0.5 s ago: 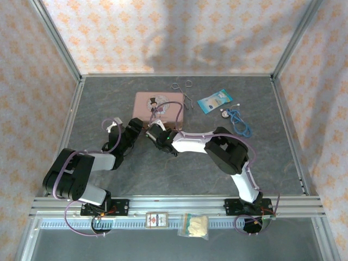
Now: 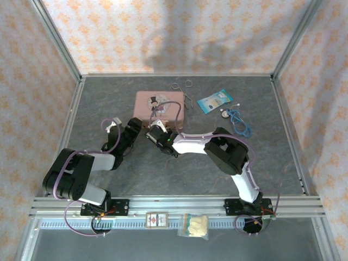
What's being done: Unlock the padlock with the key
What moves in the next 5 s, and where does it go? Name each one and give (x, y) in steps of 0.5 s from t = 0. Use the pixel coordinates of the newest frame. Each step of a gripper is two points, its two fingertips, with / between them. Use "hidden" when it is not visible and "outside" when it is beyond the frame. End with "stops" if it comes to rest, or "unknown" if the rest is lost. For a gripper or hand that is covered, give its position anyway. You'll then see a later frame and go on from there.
small brass padlock: hidden hidden (162, 129) (162, 129) (161, 129) (162, 130) (162, 130) (161, 130) (156, 129) (149, 132) (153, 136)
small silver key: hidden hidden (155, 125) (157, 126) (157, 126) (157, 126) (157, 126) (156, 126) (151, 127) (143, 130) (148, 132)
robot's left gripper: (135, 129)/(139, 120) (135, 127)/(139, 119) (143, 127)/(145, 121) (152, 129)/(154, 124) (154, 122)/(154, 122) (154, 121)/(154, 121) (154, 121)/(154, 121) (151, 122)/(151, 122) (146, 123)/(146, 123) (136, 127)/(136, 127) (142, 128)/(142, 127)
robot's right gripper: (165, 136)/(167, 135) (167, 134)/(168, 133) (165, 132)/(165, 132) (162, 131)/(163, 131) (161, 132)/(161, 131) (161, 133)/(166, 128) (177, 103)/(192, 106) (175, 105)/(187, 111) (176, 106)/(186, 112) (176, 106)/(186, 111) (175, 103)/(191, 107)

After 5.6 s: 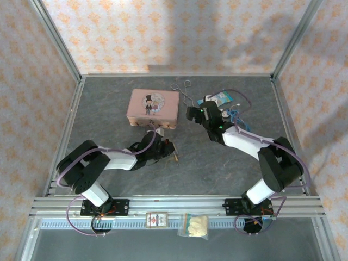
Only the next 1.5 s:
robot's left gripper: (174, 147)/(174, 146) (171, 147)/(180, 144) (131, 121)/(147, 114) (90, 127)/(108, 117)
robot's right gripper: (191, 109)/(210, 111) (201, 108)/(220, 110) (240, 114)/(257, 121) (238, 116)/(256, 122)

